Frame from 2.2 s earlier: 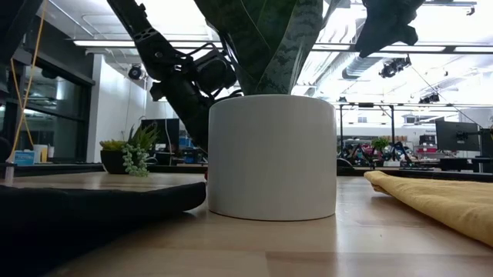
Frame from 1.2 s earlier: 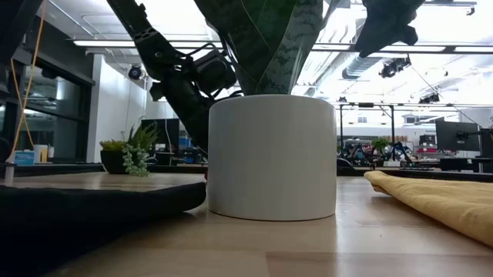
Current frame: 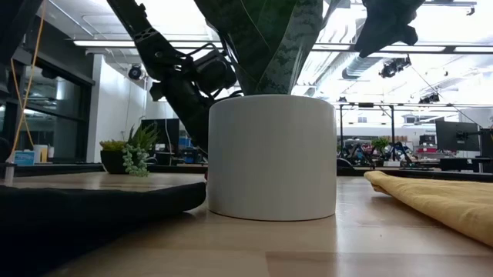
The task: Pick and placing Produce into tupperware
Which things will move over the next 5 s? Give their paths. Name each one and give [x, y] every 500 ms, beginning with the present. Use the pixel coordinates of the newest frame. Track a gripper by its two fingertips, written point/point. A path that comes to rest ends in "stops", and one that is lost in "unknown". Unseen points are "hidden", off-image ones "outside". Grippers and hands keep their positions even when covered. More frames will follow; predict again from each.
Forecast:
robot's left gripper: [237, 175]/[237, 172] [242, 150]/[242, 144] [245, 116]/[246, 108] [259, 77]/[263, 71] [252, 74]/[258, 68] [259, 74]/[264, 67] [262, 75]/[267, 68] [274, 82]/[280, 75] [280, 105]/[287, 98] [285, 117]/[292, 110] [286, 126]/[294, 118]
robot's right gripper: [355, 52]/[360, 57] [355, 52]/[360, 57] [353, 50]/[357, 55] [349, 47]/[353, 52] [348, 46]/[352, 52] [343, 42]/[347, 48] stops

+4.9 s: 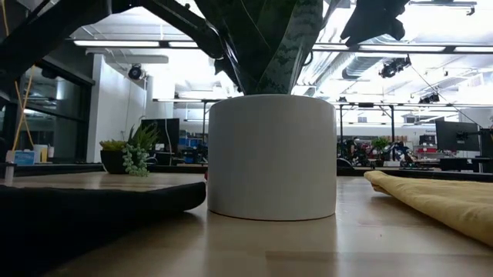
robot's left gripper: [284, 124]/[292, 117] [286, 130]/[294, 122] [284, 132]/[293, 125] [282, 133]/[291, 126] [282, 133]/[292, 125] [267, 142]/[272, 136] [275, 122]/[279, 118] [261, 114]/[263, 111] [249, 116]/[249, 115] [235, 101]/[235, 101] [211, 78]/[211, 78]

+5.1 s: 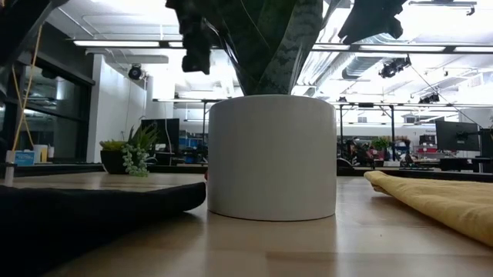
robot's left gripper: [207, 73]/[207, 73] [194, 80]/[194, 80] [177, 108]/[177, 108] [168, 119]/[168, 119] [168, 95]/[168, 95] [170, 100]/[170, 99] [170, 110]/[170, 109] [180, 121]/[179, 118] [191, 115]/[187, 111] [205, 123]/[195, 124] [200, 125]/[203, 120]

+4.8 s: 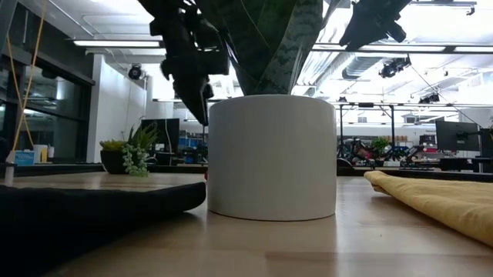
robot's left gripper: [204, 124]/[201, 122] [192, 126]/[201, 120] [192, 127]/[204, 122] [185, 145]/[199, 142] [202, 148]/[217, 143] [201, 151]/[216, 147] [199, 155]/[214, 152] [199, 156]/[213, 153] [205, 154]/[220, 151] [208, 154]/[222, 150] [209, 150]/[216, 143]
robot's right gripper: [340, 46]/[345, 51] [340, 47]/[345, 51] [340, 48]/[345, 52] [371, 25]/[369, 32] [398, 30]/[391, 40] [391, 33]/[385, 43] [387, 33]/[382, 42] [387, 33]/[381, 42] [380, 37]/[375, 46] [358, 41]/[359, 48] [347, 59]/[351, 65]

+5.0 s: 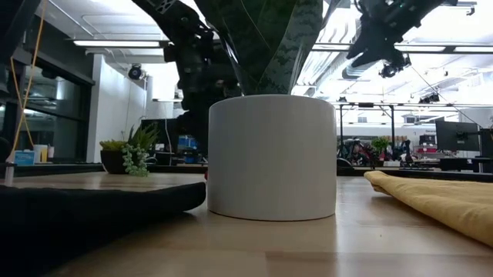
robot's left gripper: [209, 150]/[216, 143] [206, 154]/[204, 152] [211, 154]/[203, 154] [213, 153]/[216, 150] [206, 154]/[217, 151] [198, 156]/[211, 153] [202, 161]/[216, 158] [220, 148]/[227, 147] [205, 158]/[215, 157] [205, 159]/[214, 159] [202, 160]/[222, 158]
robot's right gripper: [347, 59]/[351, 65] [330, 75]/[335, 82] [321, 85]/[325, 91] [320, 83]/[324, 89] [319, 79]/[322, 86] [321, 78]/[322, 84] [322, 78]/[323, 84] [323, 78]/[324, 84] stops

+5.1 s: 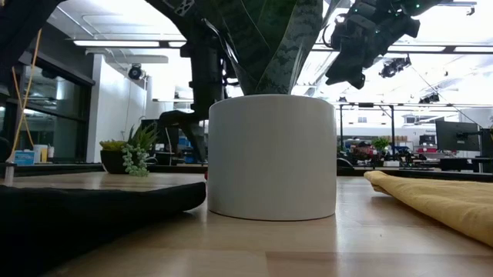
robot's left gripper: [202, 160]/[222, 158] [202, 172]/[219, 171] [203, 172]/[220, 171] [204, 172]/[219, 171] [206, 172]/[217, 171] [207, 173]/[215, 173] [207, 174]/[214, 174] [206, 174]/[212, 174] stops

